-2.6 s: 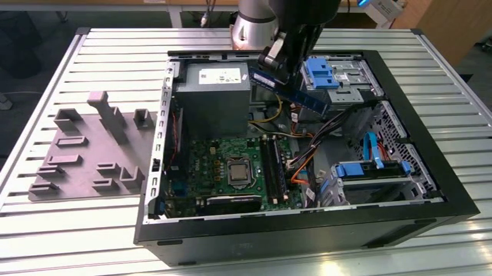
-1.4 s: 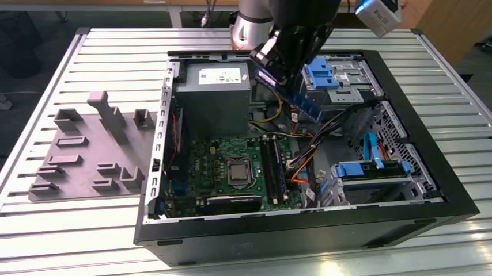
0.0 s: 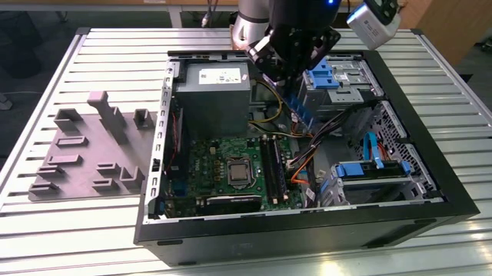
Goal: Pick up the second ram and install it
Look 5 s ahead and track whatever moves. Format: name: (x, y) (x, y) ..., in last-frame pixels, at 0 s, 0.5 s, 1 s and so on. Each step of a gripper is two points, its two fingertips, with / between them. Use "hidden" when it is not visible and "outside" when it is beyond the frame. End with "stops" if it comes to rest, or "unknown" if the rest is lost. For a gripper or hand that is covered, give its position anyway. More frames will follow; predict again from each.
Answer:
blue RAM stick: (288, 98) (288, 99) (288, 100) (288, 101) (288, 102) (287, 103) (287, 103) (286, 104) (286, 105) (285, 107) (285, 111)
gripper: (285, 95)/(283, 96) (285, 96)/(283, 97) (285, 97)/(283, 98) (285, 97)/(283, 98) (285, 97)/(283, 98) (285, 97)/(283, 98) (285, 98)/(283, 98) (285, 99)/(283, 99) (285, 100)/(283, 100) (284, 101)/(281, 101) (283, 105)/(281, 105)

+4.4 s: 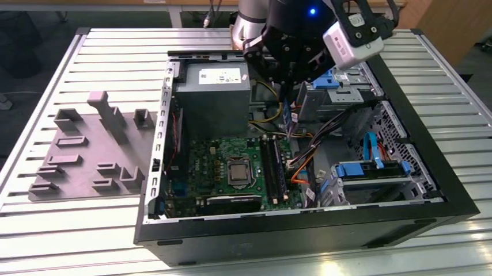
blue RAM stick: (285, 106) (285, 110) (284, 114) (284, 115) (284, 115) (284, 116) (284, 120) (283, 124) (282, 129) (282, 131) (281, 133)
gripper: (284, 101)/(282, 101) (283, 104)/(281, 104) (282, 108)/(280, 108) (282, 109)/(280, 109) (282, 109)/(280, 109) (282, 109)/(279, 109) (281, 112)/(279, 112) (280, 116)/(278, 116) (279, 120)/(277, 120) (278, 123)/(276, 123) (278, 125)/(276, 125)

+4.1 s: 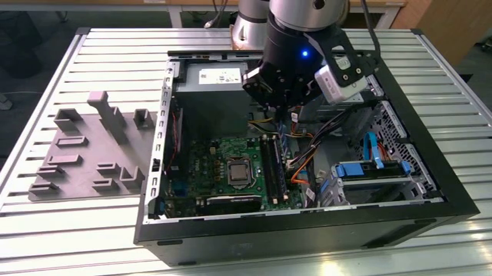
blue RAM stick: (282, 130) (281, 132) (281, 134) (280, 136) (280, 138) (279, 140) (279, 142) (278, 143) (278, 145) stops
gripper: (279, 121)/(277, 121) (278, 123)/(276, 123) (278, 125)/(276, 125) (278, 126)/(276, 126) (278, 127)/(276, 127) (278, 127)/(275, 127) (277, 129)/(275, 129) (277, 132)/(275, 132) (276, 134)/(274, 134) stops

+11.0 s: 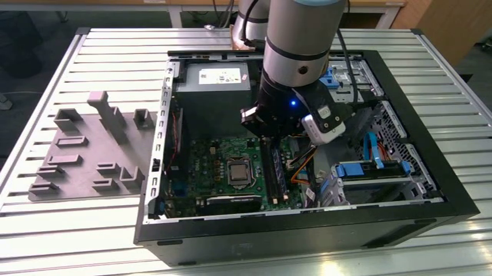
blue RAM stick: (277, 159) (277, 160) (277, 162) (277, 164) (277, 166) (276, 167) (275, 168) stops
gripper: (274, 147)/(272, 147) (274, 148)/(272, 148) (274, 149)/(272, 150) (274, 152)/(272, 152) (274, 154)/(272, 154) (274, 155)/(272, 155) (273, 157)/(271, 157) stops

